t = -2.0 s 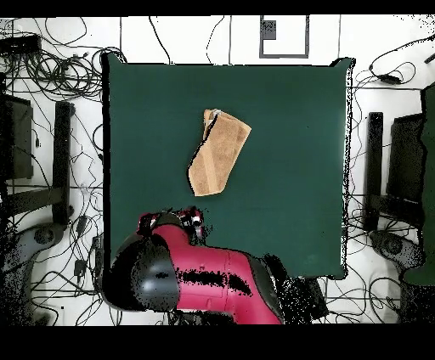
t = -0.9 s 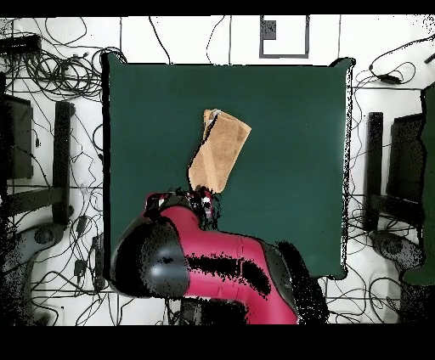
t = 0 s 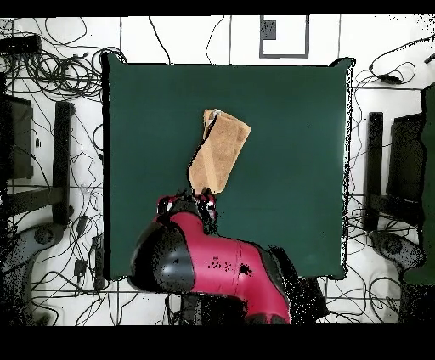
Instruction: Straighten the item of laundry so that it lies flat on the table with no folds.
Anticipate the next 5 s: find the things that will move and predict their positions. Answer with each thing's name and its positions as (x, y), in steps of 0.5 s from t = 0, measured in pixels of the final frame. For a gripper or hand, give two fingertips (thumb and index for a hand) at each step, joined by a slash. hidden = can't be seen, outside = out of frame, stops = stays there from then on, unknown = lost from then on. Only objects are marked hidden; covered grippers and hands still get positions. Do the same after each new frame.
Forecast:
gripper: (190, 190)/(206, 190) (190, 201)/(206, 200) (191, 202)/(207, 202) (197, 198)/(212, 198) (202, 185)/(218, 186) (207, 172)/(222, 172) (201, 167)/(216, 168) (193, 169)/(208, 170) (194, 168)/(209, 168) (195, 161)/(210, 162) (199, 158)/(214, 159)

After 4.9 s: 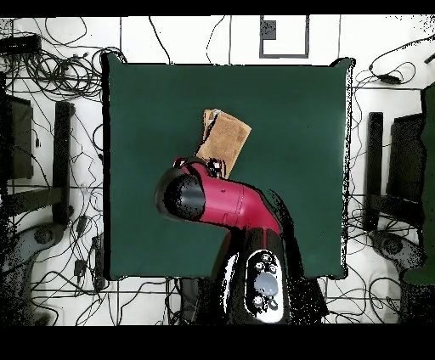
gripper: (198, 158)/(213, 158) (203, 160)/(218, 162) (207, 160)/(221, 162) (205, 160)/(220, 162) (201, 158)/(216, 159) (198, 161)/(212, 162) (199, 164)/(212, 165) (199, 165)/(212, 166) (194, 159)/(208, 160) (192, 152)/(206, 153) (193, 154)/(207, 156)

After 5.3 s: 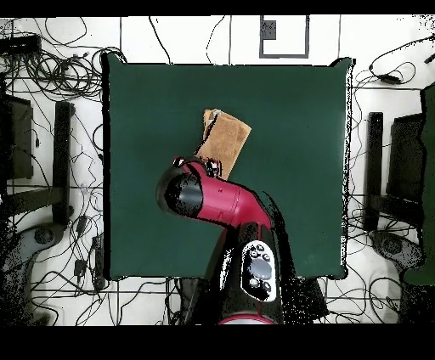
gripper: (196, 157)/(210, 158) (197, 165)/(211, 167) (197, 170)/(211, 172) (200, 167)/(213, 169) (200, 173)/(213, 175) (195, 173)/(208, 175) (186, 180)/(200, 181) (184, 188)/(198, 189) (192, 189)/(206, 190) (193, 194)/(206, 195) (188, 200)/(201, 201)

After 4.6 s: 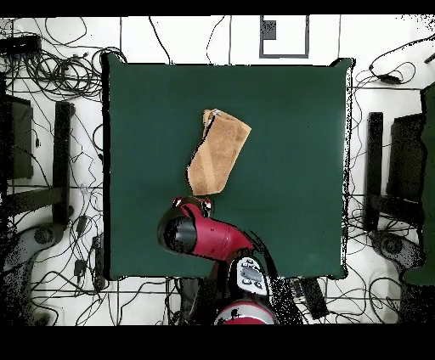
human hand: outside outside outside outside outside outside (27, 22)/(20, 25) (31, 31)/(22, 36) (34, 37)/(24, 43) outside outside
gripper: (192, 196)/(205, 197) (188, 201)/(201, 202) (188, 201)/(201, 202) (185, 197)/(198, 198) (185, 193)/(198, 194) (186, 193)/(198, 194) (187, 196)/(200, 197) (188, 197)/(200, 198) (188, 196)/(200, 197) (197, 189)/(209, 191) (202, 180)/(214, 185)

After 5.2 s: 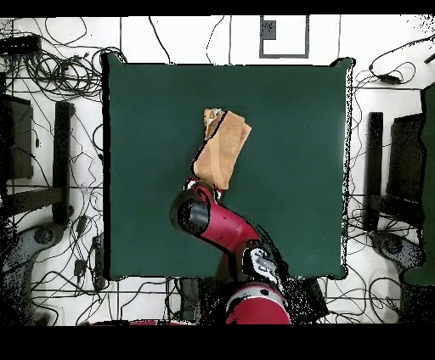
tan towel: (221, 149) (221, 149) (221, 148) (223, 146) (231, 147) (241, 152) stops
gripper: (202, 179)/(214, 184) (199, 178)/(210, 184) (199, 178)/(211, 184) (203, 174)/(215, 180) (199, 172)/(212, 178) (207, 169)/(220, 176) (249, 173)/(260, 180) (269, 179)/(280, 187) (240, 180)/(252, 186) (235, 182)/(247, 188) (236, 184)/(248, 190)

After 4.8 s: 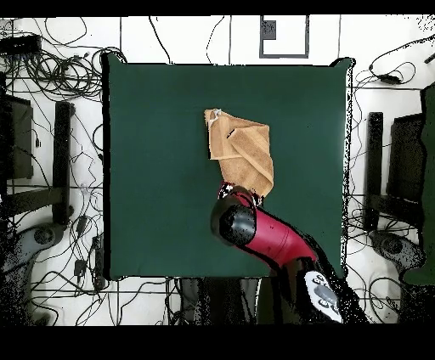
gripper: (236, 184)/(248, 189) (236, 182)/(249, 188) (235, 171)/(248, 177) (238, 158)/(251, 163) (242, 147)/(255, 152) (243, 139)/(257, 144) (239, 130)/(253, 136) (239, 128)/(253, 133) (237, 133)/(250, 138) (235, 138)/(248, 142) (234, 136)/(247, 141)

